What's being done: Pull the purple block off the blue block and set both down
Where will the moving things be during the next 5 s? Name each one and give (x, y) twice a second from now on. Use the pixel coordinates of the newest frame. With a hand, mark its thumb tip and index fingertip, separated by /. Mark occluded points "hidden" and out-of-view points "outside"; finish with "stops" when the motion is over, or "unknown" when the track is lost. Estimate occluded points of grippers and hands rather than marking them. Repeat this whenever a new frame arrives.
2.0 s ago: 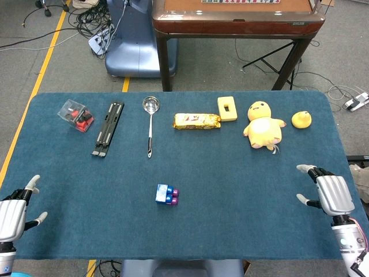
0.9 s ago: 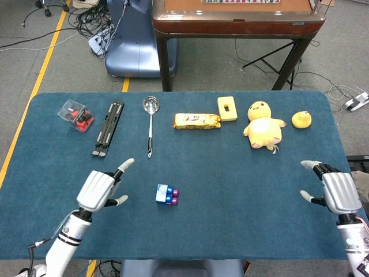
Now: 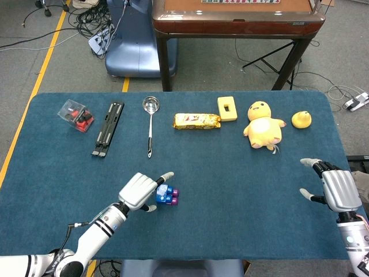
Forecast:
blue block: (164, 194) (164, 194) (164, 194) (164, 194) (164, 194) (165, 193) (165, 193) (165, 193) (164, 192) (160, 187) (165, 182)
purple block: (174, 197) (174, 197) (174, 197) (174, 197) (174, 197) (174, 196) (174, 196) (173, 196) (172, 195) (170, 189) (178, 183)
left robot hand: (156, 207)/(173, 173) (157, 207)/(174, 175) (158, 206)/(174, 177) (160, 205)/(175, 178) (162, 204)/(174, 179) (162, 203)/(173, 180) (161, 203)/(170, 181) (161, 203)/(169, 182) (160, 203)/(168, 181) (158, 198)/(163, 175) (166, 193)/(168, 170)
right robot hand: (300, 189)/(300, 161) (299, 190)/(299, 162) (298, 191)/(297, 163) (297, 191)/(296, 163) (296, 191)/(295, 163) (296, 192)/(295, 164) (294, 193)/(293, 165) (292, 193)/(291, 165) (291, 192)/(290, 165) (279, 187)/(277, 159) (246, 182)/(241, 152)

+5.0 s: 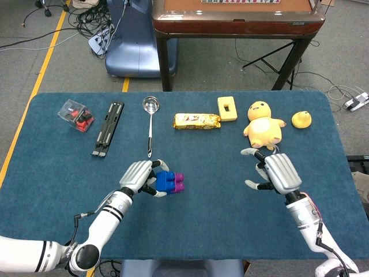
blue block: (165, 182) (173, 176) (179, 170) (179, 170) (180, 171) (180, 171) (176, 175) (170, 184) (170, 194) stops
purple block: (178, 183) (187, 176) (193, 170) (194, 169) (194, 170) (194, 170) (200, 169) (216, 171) (223, 175) (219, 173) (218, 171)
left robot hand: (166, 193)/(168, 170) (175, 188)/(175, 164) (182, 182)/(180, 158) (183, 182)/(181, 158) (183, 183)/(182, 159) (183, 183)/(182, 159) (177, 186)/(177, 163) (170, 196)/(172, 173) (168, 205)/(173, 183) (167, 208)/(173, 186) (159, 204)/(168, 172)
right robot hand: (246, 182)/(241, 152) (222, 177)/(217, 149) (206, 178)/(201, 151) (197, 179)/(194, 152) (194, 182)/(190, 156) (192, 182)/(189, 159) (198, 180)/(197, 158) (215, 181)/(212, 160) (224, 185)/(219, 165) (224, 187)/(217, 163) (231, 183)/(222, 148)

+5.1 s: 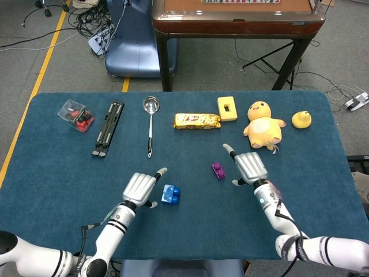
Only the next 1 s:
left robot hand: (157, 203)/(167, 169) (100, 189)/(101, 156) (49, 197)/(43, 163)
right robot hand: (233, 182)/(224, 145) (269, 185)/(261, 146) (300, 195)/(298, 157)

